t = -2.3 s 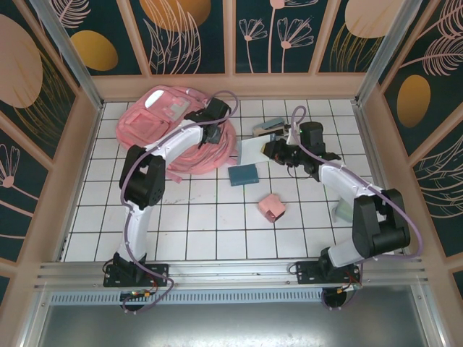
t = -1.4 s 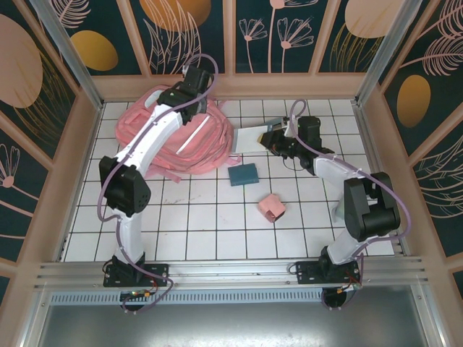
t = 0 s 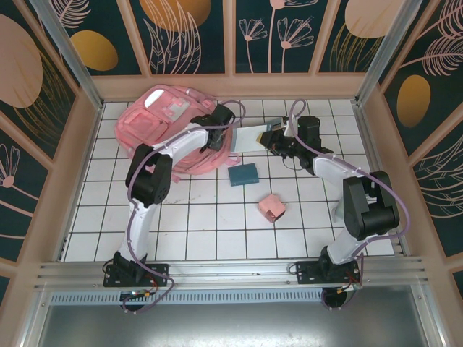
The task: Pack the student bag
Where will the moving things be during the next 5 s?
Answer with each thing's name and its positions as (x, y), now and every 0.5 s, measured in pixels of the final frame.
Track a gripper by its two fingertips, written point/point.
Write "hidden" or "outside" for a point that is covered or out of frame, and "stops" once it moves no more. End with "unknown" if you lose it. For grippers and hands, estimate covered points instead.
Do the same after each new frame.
pink backpack: (174, 131) (174, 131) (174, 131) (174, 131) (179, 130) (185, 130) stops
white notebook: (251, 139) (252, 140) (252, 140) (252, 141) (233, 132) (214, 122) hidden hidden hidden hidden hidden
robot's left gripper: (204, 140)/(206, 141) (201, 137)/(206, 140) (201, 137)/(209, 140) (200, 142)/(201, 142) (193, 110)/(194, 110) (183, 100)/(183, 100) (187, 101)/(188, 101) stops
robot's right gripper: (258, 139)/(260, 140) (258, 139)/(259, 140) (258, 141)/(260, 142) (258, 141)/(260, 143) (254, 134)/(255, 136) (223, 123)/(225, 125) (195, 112)/(196, 114) (187, 107)/(191, 114) (194, 101)/(201, 112) (200, 115)/(205, 121) (202, 119)/(203, 119)

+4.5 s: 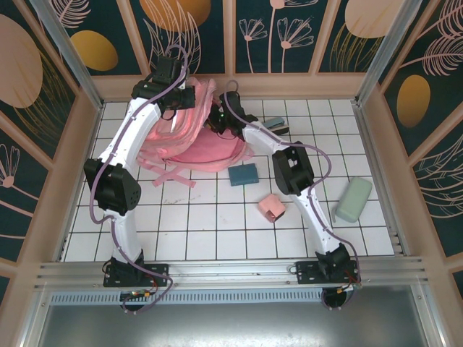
mint green pencil case: (354, 200) (354, 200) (354, 200) (354, 200) (354, 200) (354, 200) (353, 199) (350, 196) (347, 194) (334, 182) (289, 154)
robot's right gripper: (200, 115)/(205, 121) (202, 119)/(203, 119) (192, 115)/(197, 122) (201, 112)/(209, 119) (269, 126)/(279, 134) (331, 155)/(347, 175) (355, 180)/(366, 203) (334, 184)/(349, 205) (333, 185)/(347, 204) (328, 182)/(340, 194) (281, 148)/(295, 155)

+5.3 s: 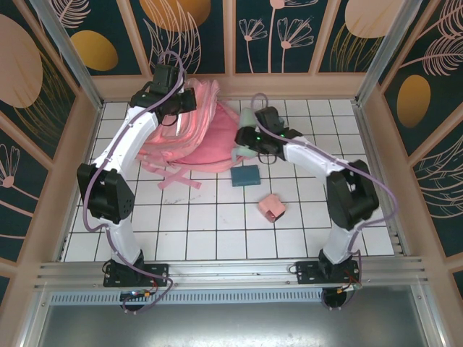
mint green pencil case: (247, 134) (218, 128) (211, 128) stops
robot's right gripper: (240, 138)/(253, 143) (212, 138)/(224, 142) (200, 130)/(215, 137) (204, 125)/(222, 133) (209, 127)/(221, 134) (203, 138)/(213, 143) (216, 124)/(228, 131) (267, 126)/(275, 133) (280, 126)/(287, 133) (278, 126)/(282, 131) (280, 128)/(281, 128)

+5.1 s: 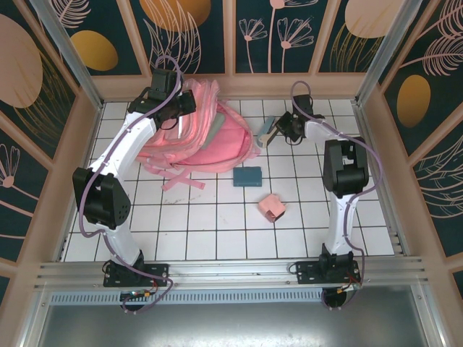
blue and cream stapler: (268, 132) (268, 132) (269, 130) (270, 129) (263, 128) (243, 125) (227, 127) (224, 136) stops
robot's left gripper: (190, 102)/(190, 102) (190, 102)/(191, 102) (190, 104)/(191, 104) (190, 104)/(191, 104) (190, 104)/(191, 104) (191, 103)/(192, 103) (192, 103)/(192, 103) (195, 107)/(196, 107) stops
robot's right gripper: (280, 128)/(280, 128) (265, 118)/(265, 119) (275, 127)/(281, 131) (273, 128)/(279, 133) (277, 131)/(278, 132) (262, 124)/(263, 124) (233, 126)/(234, 127) (227, 127)/(235, 133) (231, 135)/(241, 141) (252, 165)/(272, 172) (256, 196)/(280, 196)

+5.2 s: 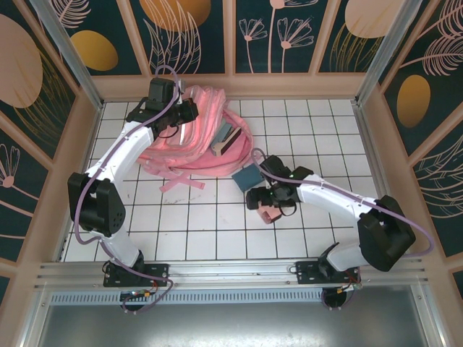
pink pencil sharpener: (269, 210) (266, 209) (250, 189) (224, 157) (211, 150) (205, 151) (205, 153) (204, 155) stops
robot's right gripper: (253, 204)/(277, 202) (255, 211)/(273, 207) (246, 194)/(262, 191) (215, 150)/(229, 150) (202, 148)/(215, 151) (193, 146)/(212, 151) (196, 148)/(209, 151) (197, 155)/(211, 158) (191, 150)/(213, 154) (218, 151)/(242, 156) (254, 174)/(267, 182)

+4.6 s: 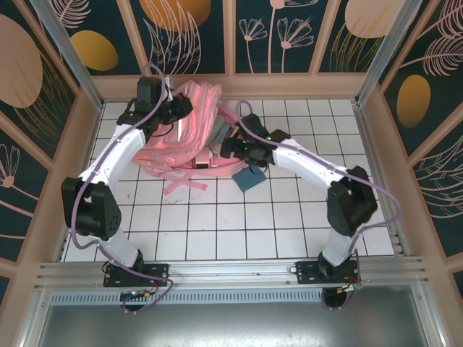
dark blue wallet: (249, 177) (249, 177) (247, 176) (248, 173) (250, 146) (220, 132) (217, 132) (216, 133) hidden hidden hidden
robot's left gripper: (190, 105)/(190, 104) (190, 105)/(190, 104) (190, 105)/(190, 105) (190, 105)/(190, 105) (191, 106)/(191, 105) (191, 106)/(191, 106) (192, 107)/(193, 107) (193, 110)/(200, 106) (165, 117)/(179, 109) (139, 174)/(149, 163) (156, 172)/(160, 165)
robot's right gripper: (227, 152)/(251, 158) (254, 175)/(265, 183) (250, 175)/(258, 183) (256, 172)/(256, 173) (258, 144)/(258, 145) (226, 130)/(226, 130) (204, 121)/(213, 128) (229, 128)/(240, 137) (229, 136)/(243, 143) (204, 154)/(217, 156) (180, 171)/(194, 168)

